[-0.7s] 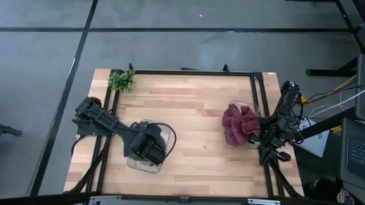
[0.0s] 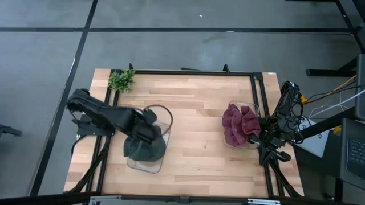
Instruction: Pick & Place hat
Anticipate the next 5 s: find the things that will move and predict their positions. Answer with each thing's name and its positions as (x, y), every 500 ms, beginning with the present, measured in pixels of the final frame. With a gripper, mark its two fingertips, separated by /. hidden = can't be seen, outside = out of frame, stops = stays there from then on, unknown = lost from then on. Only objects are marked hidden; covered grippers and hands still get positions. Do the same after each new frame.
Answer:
robot's left gripper: (145, 126)/(151, 132) (141, 97)/(147, 103) (155, 101)/(154, 111) (158, 111)/(153, 121) (147, 100)/(145, 109) (138, 96)/(137, 103) (134, 88)/(136, 94) (141, 94)/(143, 100) (142, 96)/(145, 103) stops

